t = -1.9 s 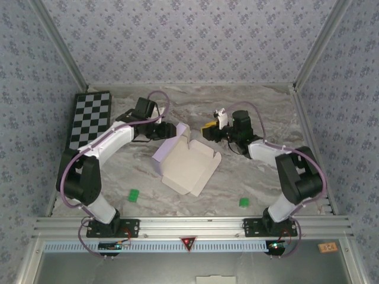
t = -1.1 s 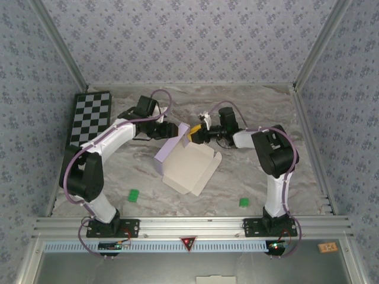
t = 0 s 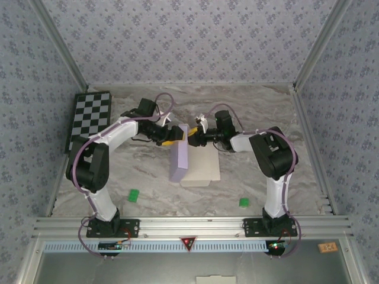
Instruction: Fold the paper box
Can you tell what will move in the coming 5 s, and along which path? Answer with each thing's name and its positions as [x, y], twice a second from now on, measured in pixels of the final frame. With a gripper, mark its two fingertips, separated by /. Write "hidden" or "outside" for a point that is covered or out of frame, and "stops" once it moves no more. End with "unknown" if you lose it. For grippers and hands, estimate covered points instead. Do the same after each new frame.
lavender paper box: [194, 158] [205, 165] [203, 167] [203, 166] [203, 165] [202, 165] [196, 165] [193, 171] [193, 173] stops
robot's left gripper: [173, 143]/[184, 140] [175, 148]/[185, 143] [171, 149]/[184, 146] [173, 140]/[185, 138] [166, 139]/[185, 138] [172, 154]/[187, 154] [173, 145]/[183, 149] [177, 141]/[187, 148] [177, 148]/[185, 154] stops
robot's right gripper: [184, 139]/[187, 135] [184, 143]/[188, 139] [184, 146]/[189, 142] [190, 143]/[196, 141] [206, 142]/[213, 142] [210, 140]/[216, 140] [211, 139]/[218, 139] [213, 140]/[221, 140] [210, 145]/[215, 142] [204, 150]/[207, 146] [199, 151]/[201, 147]

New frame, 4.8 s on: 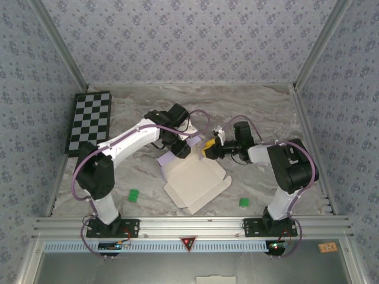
lavender paper box: [194, 175] [193, 174] [193, 173] [193, 171] [193, 169] [193, 167] [192, 167] [189, 165] [184, 157] [182, 155] [180, 154]
robot's left gripper: [179, 149]/[185, 154] [178, 149]/[184, 154] [177, 149]/[183, 154] [179, 146]/[187, 153] [172, 137]/[185, 141] [163, 132]/[177, 134] [175, 143]/[190, 151] [163, 140]/[178, 145] [158, 143]/[172, 145] [156, 146]/[166, 146] [155, 145]/[165, 144]
robot's right gripper: [201, 151]/[204, 146] [197, 150]/[199, 147] [195, 148]/[197, 145] [195, 144]/[195, 144] [197, 143]/[197, 143] [199, 146]/[204, 141] [207, 152]/[214, 148] [218, 161]/[227, 163] [210, 166]/[219, 170] [204, 164]/[211, 168] [198, 163]/[200, 165]

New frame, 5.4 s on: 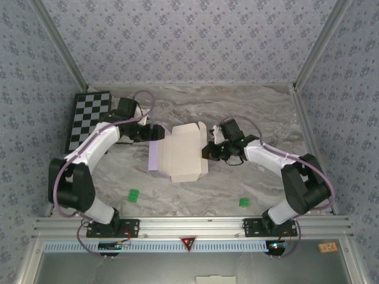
lavender paper box: [179, 153] [186, 149] [190, 149] [192, 151] [191, 160] [191, 161] [191, 161] [191, 161] [190, 159] [190, 156] [187, 147]
robot's left gripper: [150, 138]/[163, 136] [137, 125]/[154, 124] [136, 128]/[153, 128] [140, 131]/[156, 132] [144, 130]/[159, 132] [147, 134]/[162, 137] [140, 144]/[155, 147] [145, 157]/[159, 160] [153, 149]/[161, 151] [154, 144]/[159, 145] [157, 136]/[159, 136]
robot's right gripper: [202, 156]/[202, 156] [213, 145]/[214, 144] [205, 135]/[205, 134] [200, 134]/[200, 129] [206, 128]/[211, 117] [222, 131]/[231, 126] [224, 149]/[232, 144] [214, 152]/[221, 147] [214, 147]/[219, 142] [214, 139]/[216, 137] [213, 134]/[213, 134]

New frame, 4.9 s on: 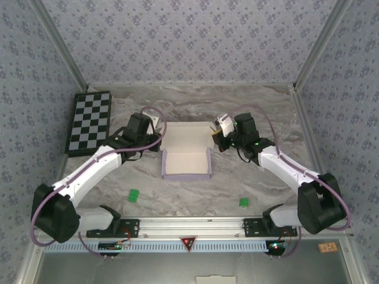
lavender paper box: [187, 150] [193, 123] [191, 125] [188, 135] [188, 140] [188, 137] [187, 135] [184, 135] [180, 138] stops
robot's left gripper: [157, 138]/[159, 138] [163, 122]/[164, 122] [140, 116]/[150, 116] [148, 121]/[160, 123] [160, 125]/[164, 126] [163, 126]/[163, 126] [161, 129]/[161, 129] [164, 132]/[164, 132] [163, 142]/[164, 142] [138, 131]/[150, 131] [145, 128]/[159, 129]
robot's right gripper: [213, 135]/[213, 135] [220, 123]/[220, 123] [218, 121]/[218, 121] [217, 128]/[217, 128] [217, 130]/[217, 130] [217, 126]/[217, 126] [209, 120]/[209, 120] [208, 122]/[208, 122] [203, 132]/[204, 132] [204, 132]/[204, 132] [209, 131]/[209, 131]

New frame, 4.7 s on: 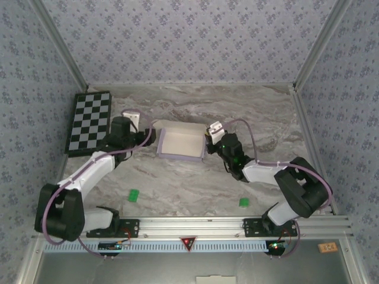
lavender paper box: [181, 140] [182, 139] [182, 138] [182, 135] [184, 132] [181, 135] [178, 138] [174, 141] stops
robot's left gripper: [137, 131]/[152, 131] [150, 126]/[159, 127] [159, 126]/[159, 126] [159, 124]/[159, 124] [158, 124]/[158, 124] [159, 125]/[159, 125] [157, 134]/[158, 134] [149, 142]/[154, 141] [139, 134]/[148, 133] [142, 137]/[154, 135] [144, 139]/[155, 138]
robot's right gripper: [208, 131]/[208, 131] [209, 130]/[209, 130] [207, 128]/[207, 128] [204, 124]/[205, 124] [204, 118]/[204, 118] [204, 121]/[204, 121] [201, 131]/[202, 131] [197, 138]/[197, 138] [197, 139]/[197, 139] [196, 142]/[199, 141] [199, 149]/[206, 145]

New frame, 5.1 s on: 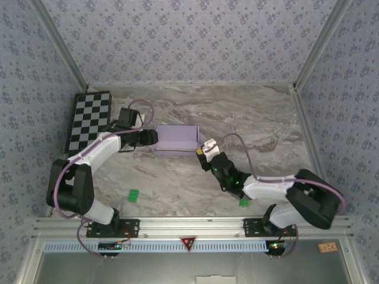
lavender paper box: [175, 141] [176, 141] [176, 142] [175, 141] [174, 140] [174, 141] [175, 142] [179, 148] [179, 148] [181, 151] [187, 161]
robot's left gripper: [144, 140]/[155, 138] [144, 143]/[155, 142] [145, 147]/[156, 145] [145, 149]/[157, 147] [145, 145]/[155, 142] [150, 147]/[155, 146] [154, 146]/[155, 146] [150, 152]/[158, 149] [151, 144]/[160, 141] [158, 143]/[162, 142] [164, 157]/[170, 156]
robot's right gripper: [200, 149]/[208, 145] [206, 137]/[215, 135] [199, 138]/[209, 138] [197, 140]/[206, 141] [193, 139]/[203, 140] [194, 142]/[199, 143] [196, 142]/[196, 142] [198, 147]/[205, 147] [197, 134]/[205, 135] [197, 135]/[200, 136] [205, 148]/[210, 149]

